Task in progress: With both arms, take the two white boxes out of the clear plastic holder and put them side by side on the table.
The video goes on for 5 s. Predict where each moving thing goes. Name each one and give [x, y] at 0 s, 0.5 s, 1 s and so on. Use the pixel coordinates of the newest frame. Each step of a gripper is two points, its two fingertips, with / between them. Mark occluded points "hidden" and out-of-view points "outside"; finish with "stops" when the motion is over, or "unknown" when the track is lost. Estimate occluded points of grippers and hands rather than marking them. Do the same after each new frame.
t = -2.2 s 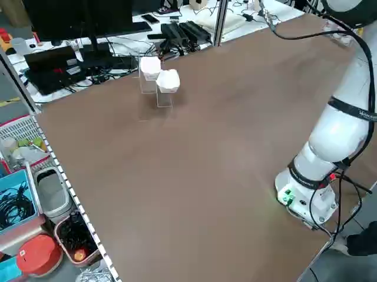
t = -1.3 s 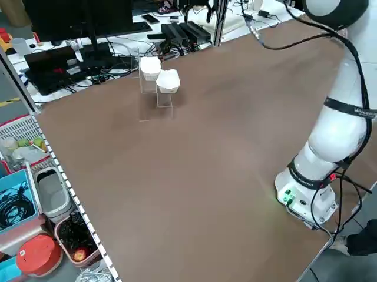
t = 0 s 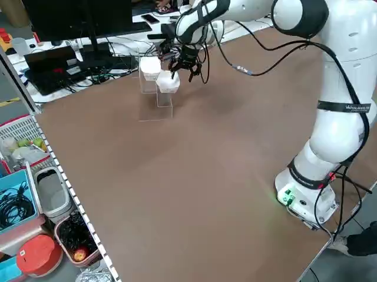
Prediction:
white box: [168, 81] [168, 81] [172, 79] [196, 69] [226, 68] [264, 81] [303, 93] [293, 85] [283, 76] [285, 79] [285, 79]
left gripper: [172, 79]/[190, 82] [174, 81]/[182, 83] [180, 80]/[182, 82] [205, 70]/[206, 71] [234, 68]/[236, 69] [272, 80]/[273, 81] [309, 92]/[311, 93] [299, 83]/[301, 84] [289, 75]/[291, 76] [288, 75]/[292, 76] [258, 64]/[266, 66]

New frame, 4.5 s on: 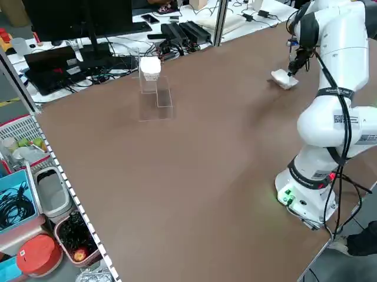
white box: [150, 68] [150, 68] [150, 68] [150, 68] [150, 68] [150, 68] [150, 68] [155, 65] [169, 58] [179, 53] [183, 53]
left gripper: [288, 75]/[292, 76] [258, 64]/[266, 66] [228, 54]/[240, 55] [200, 47]/[215, 49] [180, 56]/[195, 60] [159, 66]/[174, 70] [154, 70]/[162, 75] [162, 67]/[163, 71] [175, 57]/[177, 62] [185, 51]/[187, 56] [189, 51]/[191, 55]
right gripper: outside outside outside outside outside [286, 63]/[299, 65] [287, 69]/[297, 71] [287, 75]/[294, 78] [285, 77]/[289, 79] [283, 78]/[286, 79] [283, 76]/[285, 77]

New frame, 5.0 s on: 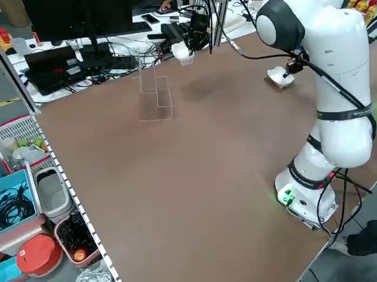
white box: [280, 77] hidden hidden hidden hidden [266, 31] [262, 38] [260, 41] [259, 43] stops
white box: [183, 53] [203, 48] [223, 44] [251, 49] [262, 55] [272, 62] [278, 72] [278, 74] [278, 77] stops
left gripper: [189, 51]/[191, 55] [209, 48]/[211, 52] [230, 46]/[231, 49] [257, 51]/[258, 54] [268, 57]/[269, 60] [278, 64]/[279, 67] [280, 71]/[282, 74] [269, 63]/[275, 66] [258, 54]/[268, 58] [241, 46]/[255, 49] [217, 36]/[233, 38]
right gripper: [283, 76]/[285, 77] [282, 57]/[284, 58] [282, 38]/[283, 38] [279, 26]/[281, 26] [276, 28]/[277, 29] [271, 33]/[273, 33] [265, 41]/[267, 42] [265, 43]/[266, 44] stops

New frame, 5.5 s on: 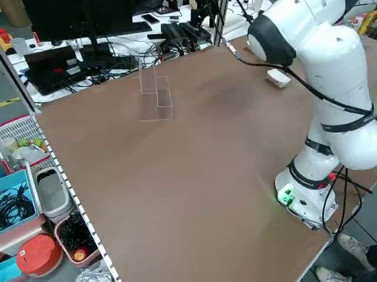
left gripper: [193, 27]/[212, 27] [189, 19]/[209, 19] [188, 15]/[208, 14] [188, 14]/[210, 12] outside outside outside outside outside outside outside
right gripper: [262, 42]/[269, 46] [264, 33]/[275, 42] [266, 36]/[279, 44] [269, 47]/[281, 50] [271, 55]/[283, 57] [274, 62]/[285, 63] [276, 68]/[287, 69] [278, 72]/[288, 73] [279, 75]/[287, 75] [279, 77]/[285, 77] [279, 78]/[282, 78]

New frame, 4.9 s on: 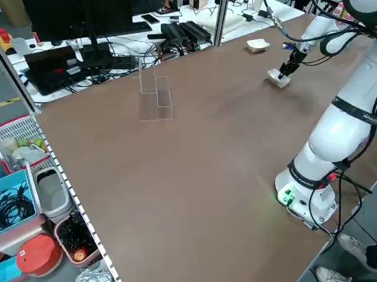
white box: [279, 78] [278, 77] [278, 70] [283, 38] [286, 23] [284, 21] [280, 29] [276, 34] [274, 37] stops
right gripper: [279, 78]/[282, 78] [279, 77]/[282, 77] [281, 69]/[283, 70] [286, 37]/[288, 38] [290, 27]/[292, 27] [288, 26]/[290, 27] [283, 32]/[285, 33] [279, 37]/[281, 38] [277, 40]/[279, 40] stops

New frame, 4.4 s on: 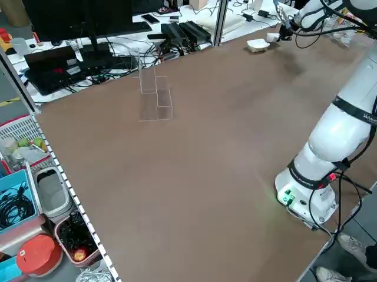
right gripper: [276, 41]/[278, 41] [276, 41]/[278, 41] [275, 41]/[277, 42] [275, 38]/[278, 41] [275, 33]/[280, 38] [276, 27]/[283, 35] [281, 14]/[291, 25] [285, 8]/[296, 17] [289, 7]/[299, 11] outside outside

